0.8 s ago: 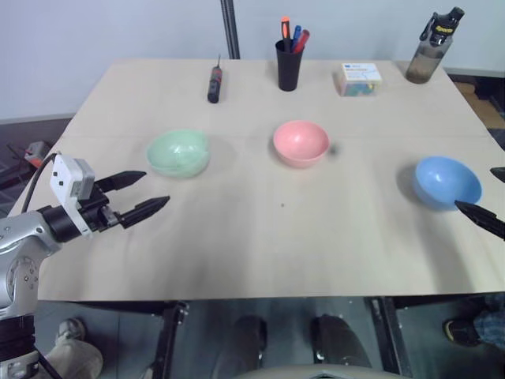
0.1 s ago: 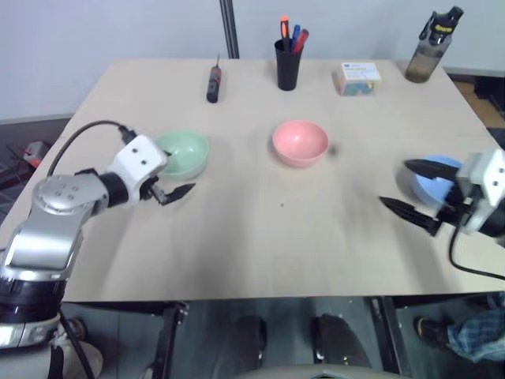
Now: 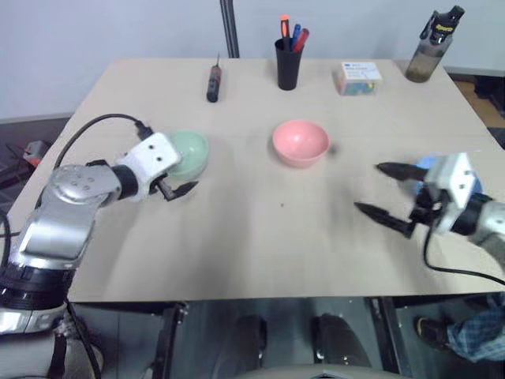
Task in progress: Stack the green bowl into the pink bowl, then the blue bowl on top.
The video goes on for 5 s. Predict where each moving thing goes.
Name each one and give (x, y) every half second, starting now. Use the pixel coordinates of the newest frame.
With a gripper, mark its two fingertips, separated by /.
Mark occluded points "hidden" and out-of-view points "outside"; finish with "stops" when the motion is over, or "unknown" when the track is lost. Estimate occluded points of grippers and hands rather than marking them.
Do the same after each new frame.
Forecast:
green bowl: (178, 154) (178, 154) (230, 173) (281, 191) (278, 190) (276, 190) (275, 190) (275, 190) (277, 191) stops
pink bowl: (301, 144) (301, 144) (301, 144) (301, 144) (302, 142) (303, 139) (300, 142) (282, 176) (277, 194) (280, 188) (281, 187)
blue bowl: (447, 182) (447, 182) (447, 182) (447, 182) (445, 181) (443, 179) (441, 179) (443, 179) (446, 179) (446, 179) (444, 167)
left gripper: (174, 155)/(199, 182) (185, 161)/(200, 177) (233, 186)/(239, 201) (280, 211)/(277, 224) (252, 199)/(254, 223) (214, 189)/(225, 216) (190, 180)/(208, 209) (192, 171)/(210, 199) (201, 165)/(218, 192) (233, 156)/(244, 187) (232, 157)/(244, 186)
right gripper: (375, 166)/(353, 204) (331, 169)/(314, 208) (344, 169)/(322, 207) (356, 170)/(330, 205) (340, 167)/(321, 192) (315, 162)/(307, 176) (297, 160)/(296, 170) (281, 164)/(279, 192) (309, 150)/(298, 189) (410, 172)/(393, 189) (430, 173)/(421, 180)

